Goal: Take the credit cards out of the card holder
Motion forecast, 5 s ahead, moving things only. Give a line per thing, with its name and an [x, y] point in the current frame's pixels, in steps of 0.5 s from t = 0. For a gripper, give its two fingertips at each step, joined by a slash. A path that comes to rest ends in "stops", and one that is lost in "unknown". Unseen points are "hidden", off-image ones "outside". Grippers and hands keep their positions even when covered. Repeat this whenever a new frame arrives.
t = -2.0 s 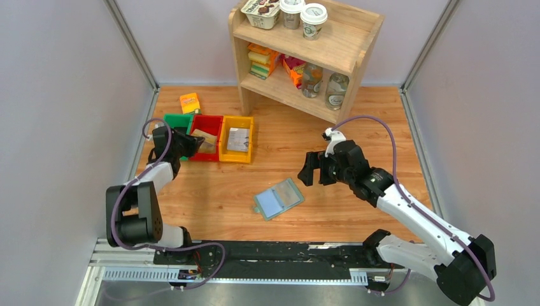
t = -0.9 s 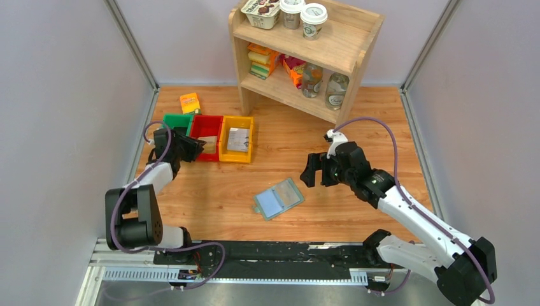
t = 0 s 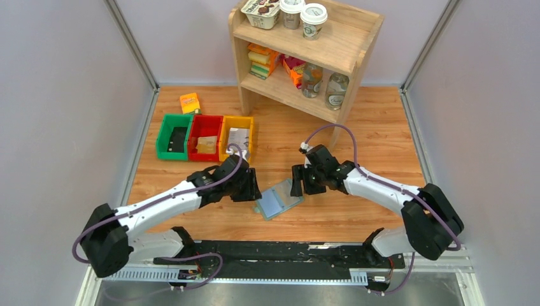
robot's left gripper: [251, 196]/[261, 195] [253, 206]/[259, 205] [257, 207]/[261, 207] [257, 207]/[261, 207] [256, 207]/[260, 206] [253, 198]/[257, 197] [267, 194]/[271, 192] [274, 198]/[277, 195] [278, 195]/[281, 193] [281, 191]/[282, 190] [283, 191]/[285, 189]
robot's right gripper: [292, 194]/[305, 192] [290, 197]/[300, 196] [288, 197]/[295, 195] [282, 199]/[289, 197] [278, 198]/[291, 193] [278, 197]/[291, 193] [292, 195]/[295, 194] stops

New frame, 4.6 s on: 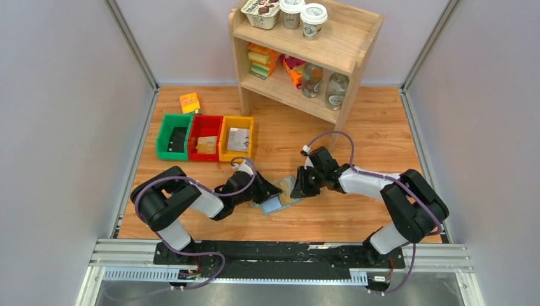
gold credit card: [286, 192] [286, 192] [281, 194] [278, 197] [276, 199] [272, 202] [273, 204] [269, 205] [262, 206] [230, 171] [205, 146]
robot's left gripper: [281, 191]/[283, 190] [284, 191]/[285, 190] [280, 194]/[281, 193] [276, 197]/[276, 197] [271, 201]/[271, 201] [267, 203]/[267, 203] [270, 203]/[270, 203] [264, 208]/[264, 208] [257, 206]/[257, 206] [228, 174]/[228, 174] [202, 147]/[202, 147]
robot's right gripper: [291, 196]/[293, 196] [290, 197]/[292, 197] [290, 197]/[291, 197] [291, 196]/[291, 196] [291, 196]/[291, 196] [293, 195]/[294, 195] [275, 190]/[276, 190] [280, 191]/[281, 191] [291, 185]/[293, 186] [298, 166]/[313, 169] [306, 169]/[325, 171]

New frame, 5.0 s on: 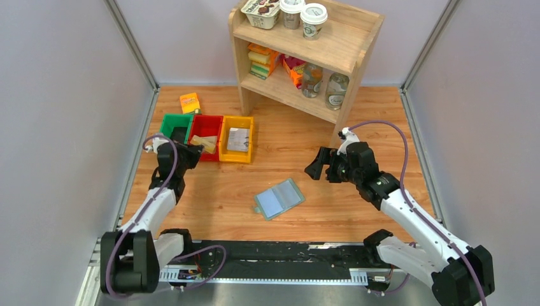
robot's left gripper: [201, 146]/[201, 146] [204, 139]/[204, 139] [205, 145]/[206, 140] [219, 161]/[222, 156] [252, 197]/[258, 195] [259, 206]/[262, 205] stops
robot's right gripper: [306, 170]/[326, 171] [308, 170]/[328, 170] [310, 172]/[330, 172] [304, 180]/[323, 180] [290, 191]/[305, 189] [285, 200]/[300, 197] [281, 200]/[294, 197] [280, 198]/[290, 194] [284, 196]/[300, 191] [282, 198]/[293, 194] [283, 195]/[297, 191]

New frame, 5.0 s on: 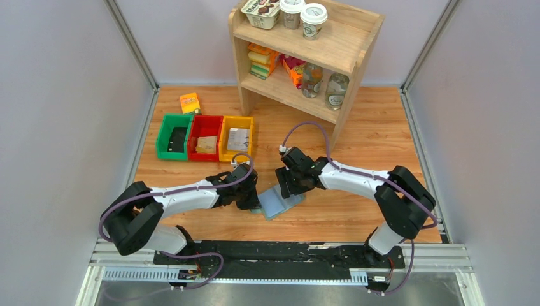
gold credit card: hidden hidden hidden [275, 200] [275, 200] [277, 201] [278, 201] hidden hidden [289, 194] [289, 194]
robot's right gripper: [283, 195]/[297, 191] [284, 197]/[295, 193] [272, 200]/[281, 195] [288, 192]/[300, 188] [281, 189]/[293, 185] [269, 202]/[286, 194] [268, 205]/[284, 195] [271, 202]/[286, 193] [272, 198]/[290, 188] [270, 197]/[290, 186] [274, 192]/[295, 182]

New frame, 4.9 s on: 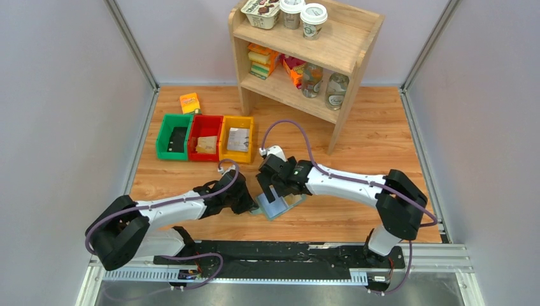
teal card holder: [281, 199] [281, 199] [281, 199] [280, 199] [278, 196] [278, 188] [277, 189] [276, 191] [275, 195] [272, 197] [269, 199]
gold credit card: [289, 194] [289, 194] [289, 194] [289, 195] [288, 193] [287, 190] [285, 190] [283, 191] [279, 193] [274, 196] [272, 198]
robot's left gripper: [257, 206]/[257, 206] [277, 185]/[281, 183] [282, 191]/[285, 189] [280, 195]/[283, 192] [282, 190]/[284, 189] [285, 185]/[286, 183] [287, 187]/[288, 186] [284, 185]/[285, 184] [276, 190]/[277, 190] [271, 192]/[271, 192] [270, 194]/[271, 194]
robot's right gripper: [273, 194]/[294, 182] [292, 186]/[298, 184] [292, 189]/[294, 189] [293, 191]/[296, 191] [292, 191]/[295, 191] [291, 193]/[294, 194] [291, 193]/[294, 194] [291, 193]/[293, 194] [290, 193]/[293, 194] [288, 194]/[291, 195] [284, 192]/[287, 192]

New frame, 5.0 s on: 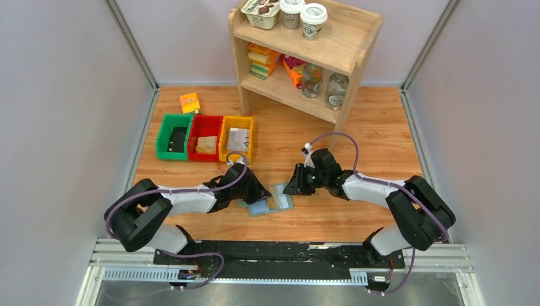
gold credit card: [272, 198] [272, 198] [272, 199] [271, 199] [267, 200] [253, 192] [233, 175] [203, 147] [203, 139] stops
robot's left gripper: [270, 194]/[271, 194] [270, 195]/[271, 195] [268, 197]/[269, 196] [267, 196]/[267, 196] [260, 198]/[260, 198] [255, 195]/[255, 195] [230, 179]/[230, 179] [198, 149]/[198, 149] [196, 134]/[196, 134] [202, 145]/[202, 141] [195, 149]/[198, 141]
robot's right gripper: [283, 192]/[286, 192] [278, 199]/[278, 199] [279, 199]/[279, 199] [279, 198]/[279, 198] [279, 198]/[279, 198] [279, 198]/[279, 198] [282, 195]/[284, 195] [294, 157]/[313, 157] [334, 153]/[359, 156] [341, 156]/[367, 161] [361, 157]/[388, 163]

